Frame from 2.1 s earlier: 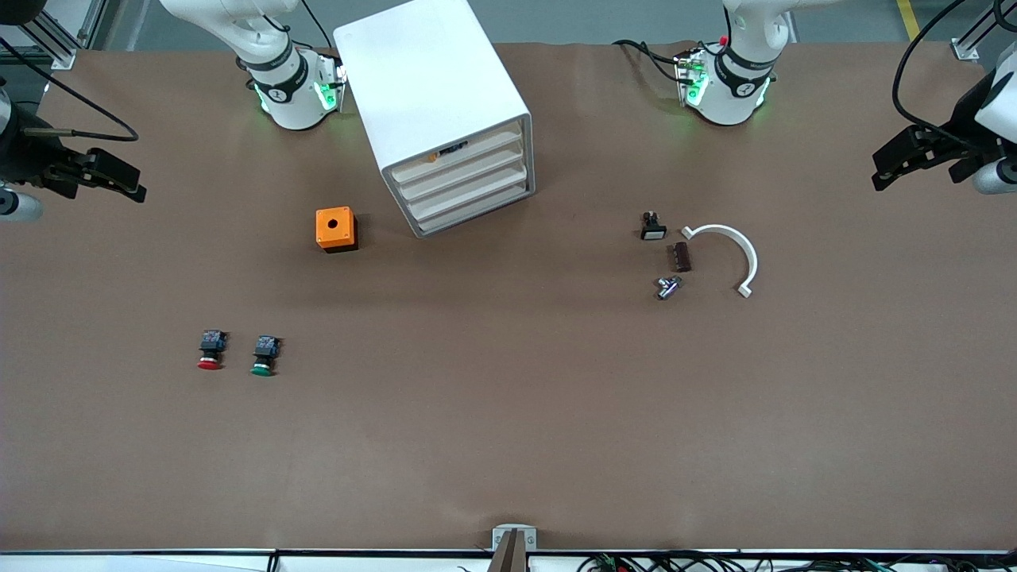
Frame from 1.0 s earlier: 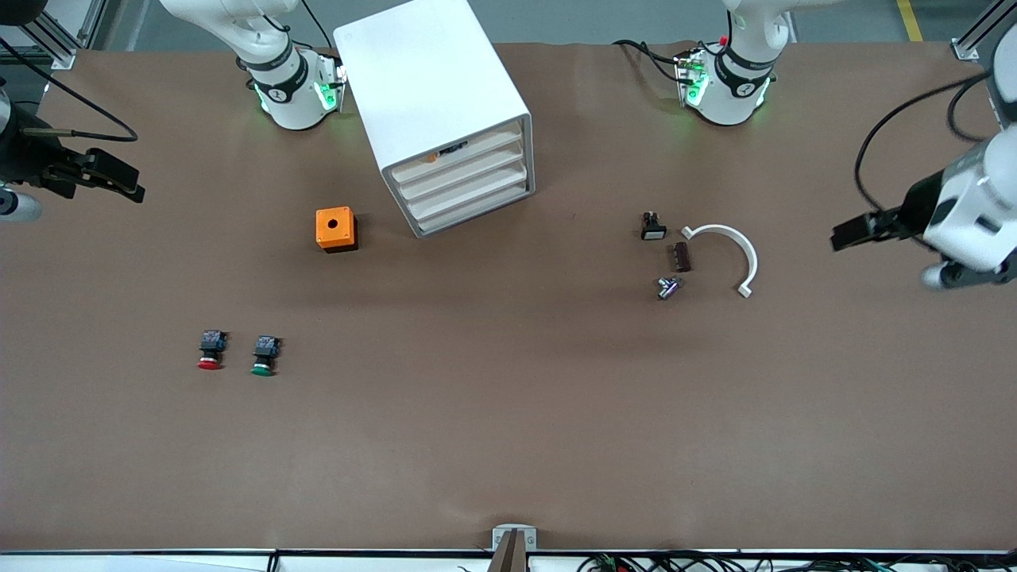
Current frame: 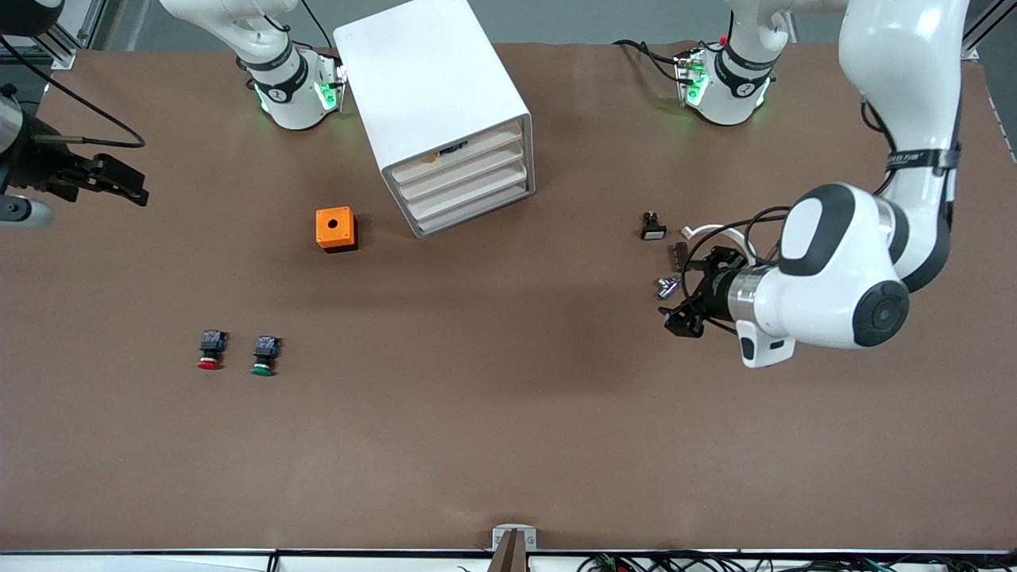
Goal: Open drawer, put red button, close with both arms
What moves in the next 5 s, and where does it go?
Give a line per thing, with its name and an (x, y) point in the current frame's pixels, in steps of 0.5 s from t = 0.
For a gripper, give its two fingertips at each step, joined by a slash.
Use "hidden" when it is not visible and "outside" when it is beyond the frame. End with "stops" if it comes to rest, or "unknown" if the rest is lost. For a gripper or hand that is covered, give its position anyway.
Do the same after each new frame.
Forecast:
red push button: (211, 350) (211, 350) (211, 350) (211, 350) (211, 350) (211, 350) (211, 350) (209, 352) (201, 358) (204, 337) (248, 286)
white cabinet drawer: (440, 121) (440, 121) (440, 121) (440, 121) (440, 121) (440, 121) (440, 121) (444, 129) (455, 152) (467, 174) (470, 183)
robot's left gripper: (663, 310)/(689, 267) (614, 311)/(623, 262) (543, 274)/(546, 228) (530, 245)/(530, 206) (507, 212)/(504, 176) (493, 192)/(490, 165) (489, 186)/(486, 162) (476, 169)/(475, 162) (493, 196)/(492, 191) (505, 220)/(504, 215) (515, 240)/(512, 224)
robot's right gripper: (80, 197)/(145, 200) (98, 214)/(161, 217) (127, 279)/(184, 283) (154, 320)/(203, 324) (174, 341)/(219, 345) (180, 343)/(223, 347) (181, 341)/(223, 345) (199, 343)/(219, 345) (196, 352)/(215, 354) (194, 329)/(215, 332) (253, 267)/(272, 276)

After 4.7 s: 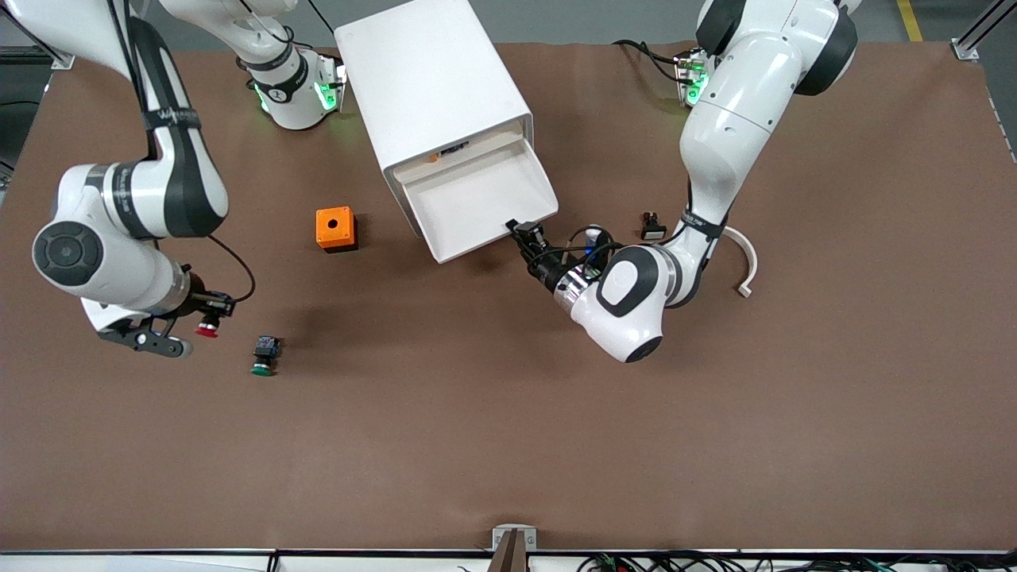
red push button: (211, 318) (272, 264) (353, 222) (424, 201) (460, 208) (473, 216) stops
robot's left gripper: (509, 227)/(508, 222) (518, 253)/(515, 227) (579, 307)/(582, 266) (625, 320)/(637, 271) (666, 329)/(688, 282) (698, 335)/(731, 298) (713, 345)/(756, 319) (683, 339)/(730, 320) (627, 331)/(675, 318) (555, 298)/(601, 288) (505, 274)/(549, 262)
robot's right gripper: (207, 304)/(228, 310) (274, 244)/(293, 256) (359, 203)/(375, 219) (425, 183)/(437, 201) (469, 195)/(479, 212) (473, 201)/(483, 218) (480, 208)/(488, 224) (476, 196)/(493, 231) (412, 165)/(433, 214) (293, 151)/(334, 193) (166, 169)/(219, 192)

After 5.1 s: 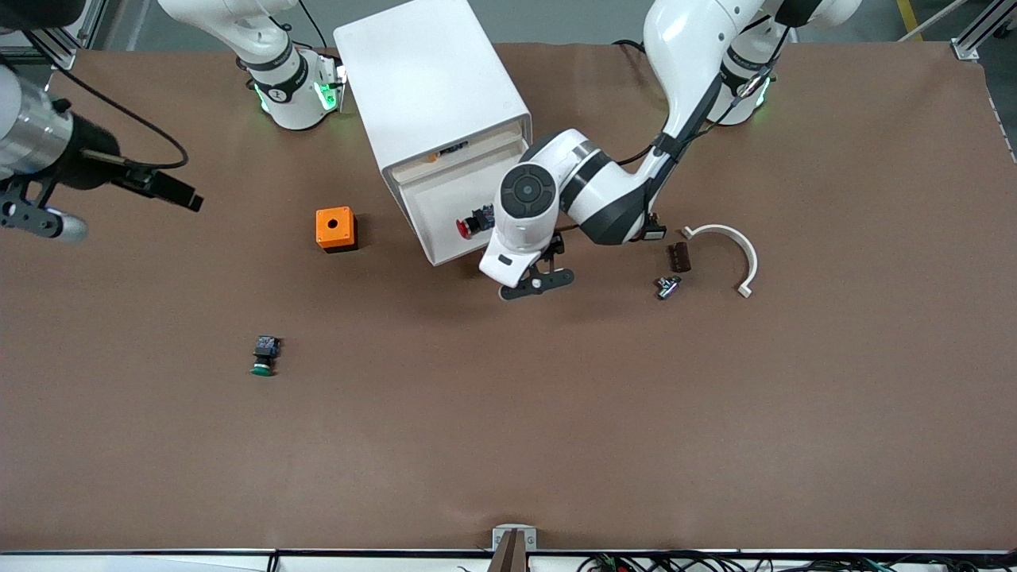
red push button: (477, 221) hidden hidden hidden hidden (450, 162) stops
white cabinet drawer: (469, 184) (458, 161) (447, 137) (443, 127) stops
robot's left gripper: (499, 268)/(542, 257) (478, 242)/(520, 232) (471, 222)/(512, 212) (456, 196)/(496, 188) (460, 202)/(500, 192) (493, 259)/(535, 243) (592, 315)/(637, 291) (729, 311)/(783, 289) (822, 273)/(884, 256) (856, 229)/(924, 216) (862, 191)/(930, 180)
robot's right gripper: (146, 187)/(199, 204) (93, 221)/(150, 231) (80, 219)/(141, 227) (72, 221)/(133, 227) (62, 223)/(125, 225) (60, 223)/(124, 225) (52, 222)/(117, 225) (55, 223)/(119, 224) (54, 222)/(119, 224) stops

